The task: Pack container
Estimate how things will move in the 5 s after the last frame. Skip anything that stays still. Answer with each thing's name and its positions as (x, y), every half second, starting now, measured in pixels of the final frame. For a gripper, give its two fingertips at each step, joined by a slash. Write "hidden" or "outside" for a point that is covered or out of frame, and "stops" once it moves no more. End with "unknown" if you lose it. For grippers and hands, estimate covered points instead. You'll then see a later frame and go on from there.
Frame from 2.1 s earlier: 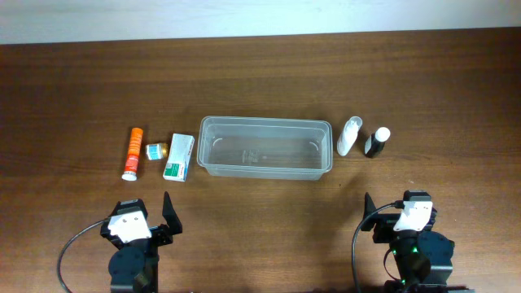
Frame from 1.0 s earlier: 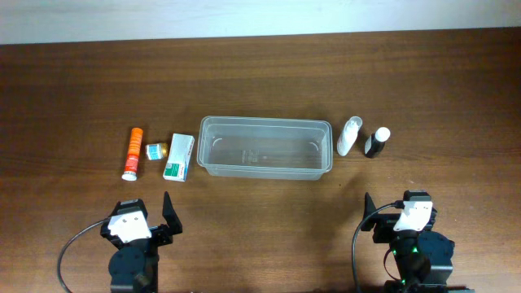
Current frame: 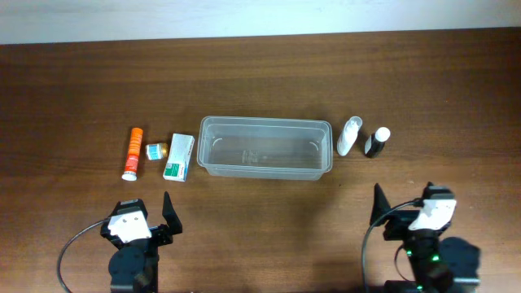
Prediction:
white spray bottle: (349, 136) (349, 136) (349, 136) (349, 136) (350, 137) (348, 136) (342, 133) (312, 151) stops
robot's right gripper: (378, 184)/(422, 184) (381, 128)/(427, 129) (350, 115)/(379, 122) (342, 122)/(363, 127) (346, 126)/(359, 129) (356, 132)/(362, 133) (345, 122)/(351, 123) (308, 140)/(313, 141) (298, 146)/(322, 149) (365, 111)/(407, 127) (380, 128)/(404, 138)

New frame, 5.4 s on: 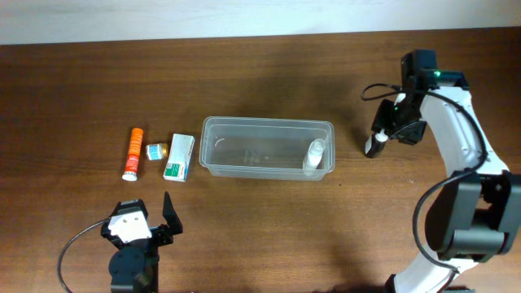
dark bottle with white cap: (377, 142) hidden hidden (295, 148) (294, 154) (287, 158) stops
robot's left gripper: (125, 204)/(166, 195) (125, 204)/(166, 195) (125, 204)/(166, 195) (125, 204)/(166, 195) (125, 204)/(166, 195) (125, 204)/(166, 195) (125, 204)/(166, 195) (123, 202)/(165, 193) (119, 194)/(163, 185) (101, 145)/(143, 136) (110, 151)/(148, 153)
robot's right gripper: (375, 132)/(395, 139) (380, 136)/(385, 138) (361, 121)/(366, 122) (294, 134)/(298, 134) (289, 144)/(293, 145) (284, 152)/(299, 155) (291, 122)/(326, 127) (416, 103)/(451, 136) (421, 110)/(455, 144) stops

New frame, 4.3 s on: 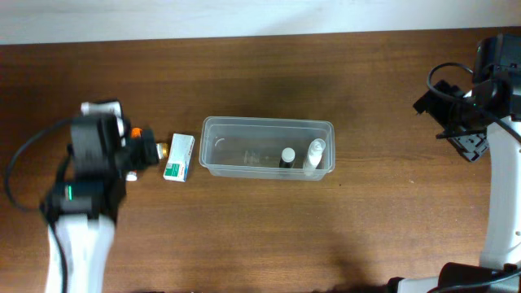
dark bottle with white cap: (287, 159) (287, 159) (287, 159) (287, 159) (287, 159) (287, 159) (287, 159) (293, 160) (299, 149) stops
orange tube: (133, 154) (133, 154) (133, 154) (128, 145) (122, 135) hidden hidden (284, 147) (289, 138) stops
robot's left gripper: (98, 149)/(145, 139) (104, 152)/(144, 150) (99, 148)/(137, 150) (117, 155)/(136, 157) (121, 146)/(129, 146) (236, 116)/(239, 125) (275, 125)/(275, 134) (291, 122)/(289, 149) (281, 99)/(290, 136) (136, 127)/(173, 131) (146, 157)/(177, 154)

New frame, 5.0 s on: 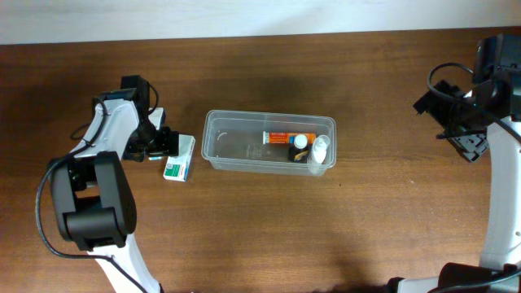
small jar with gold lid: (156, 151) (156, 151) (155, 151) (155, 151) (155, 151) (151, 151) hidden hidden hidden (272, 156) (269, 156)
robot's left gripper: (146, 157)/(177, 154) (148, 154)/(176, 151) (147, 149)/(175, 145) (135, 146)/(166, 144) (141, 153)/(169, 152) (147, 156)/(164, 156) (154, 135)/(173, 136) (247, 132)/(267, 135) (271, 149)/(289, 151) (256, 154)/(283, 157) (184, 118)/(226, 113)

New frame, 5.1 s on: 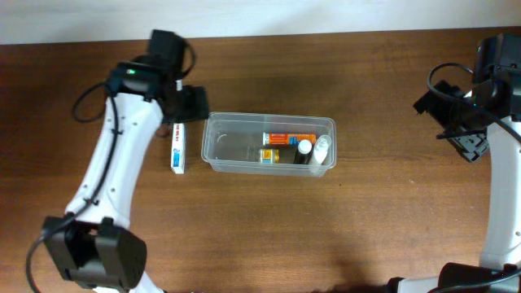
white and green medicine box: (178, 148) (178, 148) (201, 142) (224, 136) (242, 133) (241, 144) (240, 149) (241, 147) (237, 154) stops
robot's left gripper: (161, 120)/(202, 112) (165, 144)/(192, 143) (175, 152)/(184, 152) (216, 116)/(218, 118) (242, 129)/(244, 140) (229, 123)/(231, 135) (247, 131)/(252, 147) (252, 143)/(256, 154) (241, 147)/(248, 157) (170, 112)/(200, 128) (36, 224)/(103, 208)

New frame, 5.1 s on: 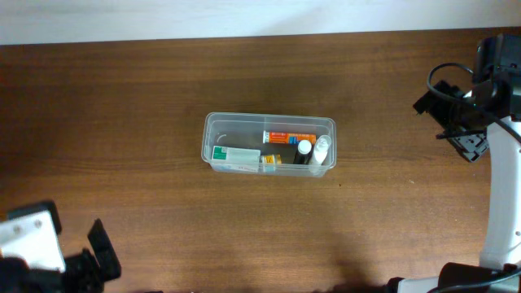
robot's left gripper: (35, 244)/(102, 225) (89, 206)/(139, 192) (129, 185)/(170, 181) (136, 192)/(176, 188) (136, 195)/(177, 192) (145, 194)/(185, 195) stops
robot's right gripper: (421, 110)/(455, 144) (421, 110)/(455, 144) (421, 110)/(455, 144) (421, 110)/(455, 144) (421, 110)/(455, 144) (421, 110)/(455, 144) (421, 110)/(455, 144) (456, 113)/(497, 150) (460, 153)/(514, 181) (386, 194)/(430, 198) (368, 201)/(410, 200)

